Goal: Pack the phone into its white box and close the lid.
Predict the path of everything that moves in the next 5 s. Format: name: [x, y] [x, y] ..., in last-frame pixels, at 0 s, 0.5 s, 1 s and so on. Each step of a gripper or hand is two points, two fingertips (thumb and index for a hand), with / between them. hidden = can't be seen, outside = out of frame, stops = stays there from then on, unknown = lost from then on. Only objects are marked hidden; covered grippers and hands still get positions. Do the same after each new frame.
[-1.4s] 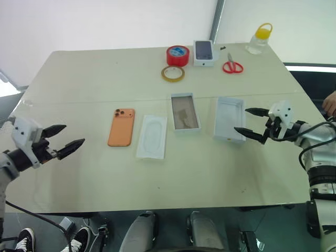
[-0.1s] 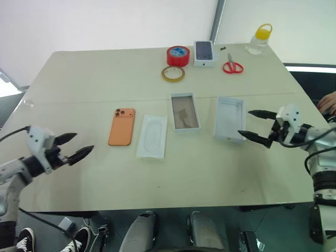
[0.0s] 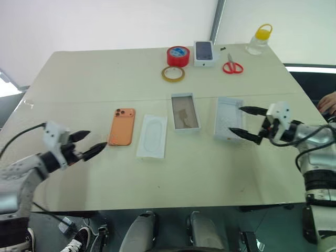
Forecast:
white insert tray: [152, 137] [153, 136] [153, 136] [158, 136] [160, 136] [157, 131] [150, 123] [150, 115] [151, 108] [159, 115] [169, 124]
white box base: [185, 113] [185, 113] [185, 113] [185, 113] [185, 113] [185, 113] [185, 113] [181, 121] [174, 131] [172, 133] [172, 133]
left gripper: [91, 131]/[108, 142] [118, 132]/[126, 140] [144, 133]/[144, 138] [153, 137]/[151, 140] [152, 139]/[151, 141] [147, 133]/[147, 134] [142, 126]/[141, 127] [141, 119]/[140, 120] [142, 112]/[142, 114] [150, 119]/[149, 120] [159, 128]/[159, 129]
right gripper: [238, 108]/[228, 128] [228, 106]/[218, 126] [218, 103]/[208, 123] [214, 101]/[203, 122] [214, 101]/[203, 122] [206, 107]/[197, 128] [187, 116]/[183, 135] [176, 131]/[174, 144] [169, 148]/[167, 153] [183, 140]/[180, 150] [198, 127]/[195, 143]

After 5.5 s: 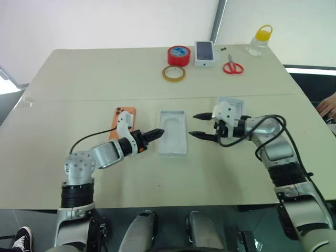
orange phone: [122, 127] [121, 125] [121, 125] [120, 125] [118, 124] [117, 124] [115, 125] [120, 122] [120, 121] [120, 121] [117, 121]
white insert tray: [173, 134] [172, 133] [171, 133] [170, 132] [169, 131] [166, 131] [161, 131] [161, 131] [160, 131] stops
white box base: [172, 133] [172, 133] [171, 132] [170, 132] [169, 131] [166, 131] [161, 132] [161, 132] [160, 132] stops
white box lid with phone picture: [230, 119] [230, 118] [230, 118] [228, 117] [226, 116] [225, 116] [221, 115] [223, 117] [223, 117] [220, 116] [218, 115]
left gripper: [164, 130]/[160, 134] [121, 124]/[134, 128] [122, 121]/[135, 127] [122, 126]/[134, 132] [110, 119]/[111, 123] [102, 119]/[99, 124] [111, 124]/[104, 129] [123, 123]/[115, 127] [126, 122]/[118, 126] [124, 127]/[121, 129] [122, 127]/[120, 129]
right gripper: [193, 117]/[188, 132] [170, 139]/[170, 140] [165, 135]/[165, 137] [167, 124]/[166, 133] [153, 119]/[151, 126] [134, 121]/[135, 123] [127, 128]/[128, 130] [129, 128]/[129, 130] [129, 128]/[129, 130] [128, 128]/[128, 130] [124, 122]/[125, 123]
human hand: [321, 109]/[317, 111] [322, 108]/[318, 109] [321, 108]/[317, 109] [320, 107]/[315, 109] [318, 106]/[313, 108] [315, 105]/[311, 108] [311, 104]/[307, 106] [315, 107]/[310, 109] [313, 107]/[308, 109] [311, 105]/[306, 107] [307, 102]/[303, 104]

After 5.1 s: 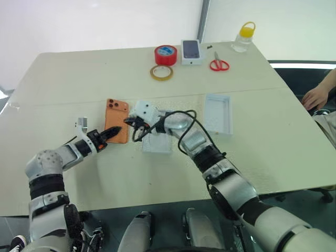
orange phone: [117, 121] [115, 114] [122, 117] [124, 118] [126, 118] [129, 118] [137, 121] [149, 126] [156, 131] [161, 133] [166, 134]
white insert tray: [157, 132] [160, 131] [160, 131] [160, 131] [159, 132] [163, 136] stops
white box base: [157, 132] [160, 132] [160, 132] [160, 132] [159, 132] [163, 137] stops
white box lid with phone picture: [218, 114] [221, 115] [222, 115] [222, 115] [222, 115] [222, 115] [223, 116] stops
left gripper: [122, 127]/[120, 129] [122, 119]/[120, 121] [128, 122]/[127, 124] [131, 123]/[130, 126] [132, 123]/[131, 125] [135, 124]/[133, 127] [143, 127]/[141, 129] [156, 130]/[152, 134] [165, 130]/[158, 137] [174, 134]/[162, 140] [173, 135]/[160, 141]
right gripper: [123, 120]/[124, 122] [159, 140]/[159, 156] [158, 146]/[157, 152] [157, 150]/[156, 155] [158, 152]/[158, 154] [163, 158]/[163, 160] [168, 142]/[167, 155] [177, 123]/[176, 142] [181, 121]/[177, 139] [183, 121]/[180, 138] [188, 118]/[184, 134]
human hand: [307, 101]/[302, 104] [310, 104]/[306, 107] [311, 105]/[306, 107] [311, 104]/[306, 107] [312, 104]/[307, 107] [312, 105]/[307, 107] [313, 106]/[308, 108] [316, 107]/[311, 109] stops

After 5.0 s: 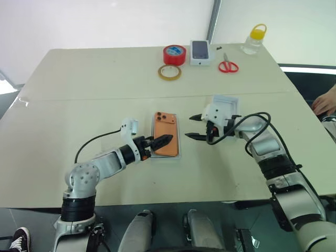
orange phone: [166, 134] [165, 135] [169, 135] [178, 133] [187, 131] [203, 131] [203, 131] [202, 131] [200, 132] stops
white insert tray: [165, 137] [165, 137] [169, 136] [178, 134] [187, 132] [204, 132] [204, 132] [203, 132] [200, 133] stops
white box base: [165, 137] [165, 137] [169, 136] [178, 134] [187, 132] [204, 132] [204, 132] [203, 132] [201, 133] stops
white box lid with phone picture: [225, 117] [226, 117] [226, 117] [228, 117] [229, 117] [236, 114] stops
left gripper: [173, 135]/[160, 141] [164, 132]/[152, 136] [159, 129]/[150, 132] [166, 130]/[161, 132] [173, 131]/[173, 133] [188, 132]/[188, 134] [189, 131]/[188, 133] [186, 128]/[186, 130] [180, 125]/[180, 127] [165, 119]/[172, 124] [153, 114]/[164, 132]
right gripper: [188, 118]/[184, 134] [188, 118]/[184, 134] [189, 120]/[187, 132] [195, 123]/[194, 130] [201, 127]/[201, 128] [214, 124]/[215, 126] [216, 126]/[216, 128] [215, 127]/[215, 129] [214, 131]/[214, 133] [222, 116]/[220, 121] [233, 97]/[217, 108]

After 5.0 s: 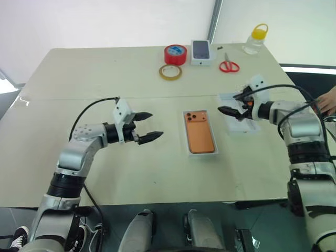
white box lid with phone picture: [237, 114] [237, 114] [237, 114] [236, 114] [236, 113] [234, 111] [209, 74] [177, 92] [166, 113] [167, 123] [173, 122]
left gripper: [153, 114]/[164, 132] [149, 120]/[156, 142] [150, 123]/[158, 145] [151, 124]/[159, 147] [151, 123]/[160, 146] [150, 122]/[160, 144] [147, 117]/[159, 137] [141, 109]/[155, 127] [141, 111]/[155, 128] [152, 118]/[161, 131] [167, 123]/[167, 124]
right gripper: [233, 97]/[217, 108] [225, 105]/[217, 124] [223, 101]/[219, 127] [226, 106]/[214, 122] [226, 111]/[217, 123] [219, 113]/[223, 120] [201, 88]/[203, 90] [174, 104]/[179, 108] [164, 123]/[170, 127] [164, 128]/[169, 132] [168, 122]/[173, 126]

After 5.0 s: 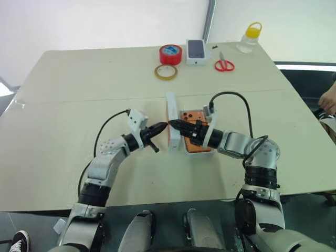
white box lid with phone picture: [173, 122] [186, 127] [186, 128] [187, 128] [195, 128] [201, 131] stops
left gripper: [167, 123]/[167, 124] [183, 124]/[182, 125] [159, 115]/[159, 117] [173, 123]/[172, 125] [178, 124]/[178, 125] [184, 126]/[184, 128] [182, 124]/[182, 126] [183, 117]/[183, 119] [190, 114]/[190, 115] [167, 108]/[174, 114] [138, 104]/[154, 115]
right gripper: [168, 122]/[173, 126] [206, 108]/[211, 113] [206, 113]/[207, 115] [205, 121]/[206, 123] [209, 120]/[209, 122] [214, 123]/[214, 125] [217, 122]/[218, 123] [214, 124]/[214, 126] [203, 130]/[204, 131] [209, 115]/[204, 122] [217, 111]/[205, 125]
human hand: [322, 107]/[319, 106] [311, 107]/[304, 103] [316, 109]/[308, 104] [322, 115]/[312, 108] [326, 121]/[318, 115] stops

